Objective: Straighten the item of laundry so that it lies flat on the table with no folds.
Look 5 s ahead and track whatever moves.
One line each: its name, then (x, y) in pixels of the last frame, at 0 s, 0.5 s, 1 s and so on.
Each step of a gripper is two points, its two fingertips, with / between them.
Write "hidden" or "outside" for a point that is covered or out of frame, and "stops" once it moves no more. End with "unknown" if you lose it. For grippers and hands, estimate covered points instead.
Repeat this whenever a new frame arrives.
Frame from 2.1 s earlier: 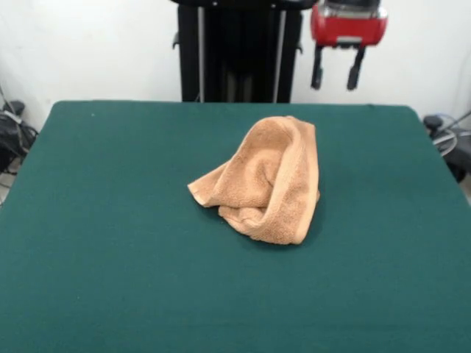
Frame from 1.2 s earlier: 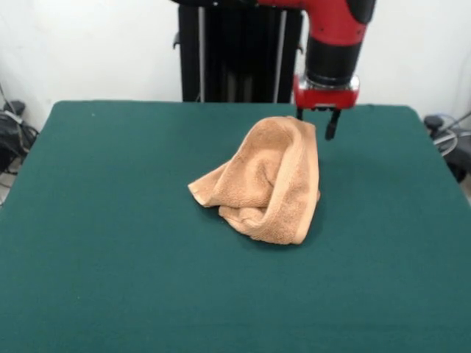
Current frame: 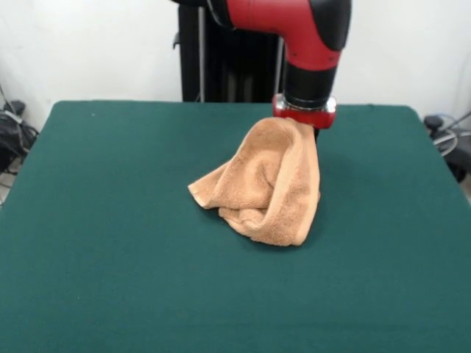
orange towel: (268, 184) (268, 185) (270, 185) (273, 183) (275, 180) (274, 182) (273, 183) (272, 183) (269, 185) (263, 192) (261, 193)
red robot gripper with black fingers: (281, 152)/(311, 155) (277, 148)/(309, 152) (282, 147)/(316, 149) (294, 137)/(328, 138) (309, 121)/(346, 122) (323, 114)/(360, 113) (316, 122)/(353, 121) (317, 137)/(353, 136) (312, 156)/(347, 155) (300, 168)/(334, 168) (295, 173)/(328, 173)

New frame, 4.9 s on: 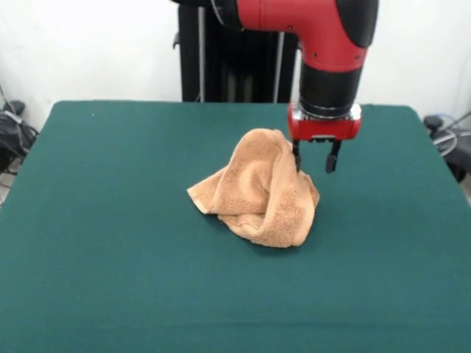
red robot gripper with black fingers: (297, 172)/(330, 173) (284, 176)/(316, 178) (287, 178)/(297, 179) (288, 178)/(296, 179) (302, 166)/(312, 167) (343, 122)/(354, 122) (328, 112)/(350, 112) (294, 119)/(331, 120) (279, 143)/(316, 143) (271, 154)/(306, 154) (252, 161)/(286, 161)

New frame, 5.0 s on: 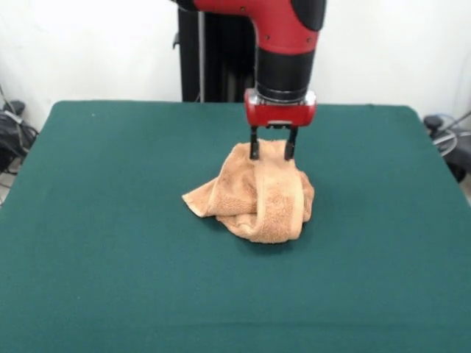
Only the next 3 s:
orange towel: (258, 195) (252, 196) (252, 196) (257, 195) (268, 165) (273, 159) (263, 140)
red robot gripper with black fingers: (254, 160)/(288, 160) (239, 170)/(268, 170) (252, 172)/(263, 171) (256, 167)/(269, 165) (273, 120)/(288, 118) (272, 85)/(290, 83) (262, 48)/(280, 47)

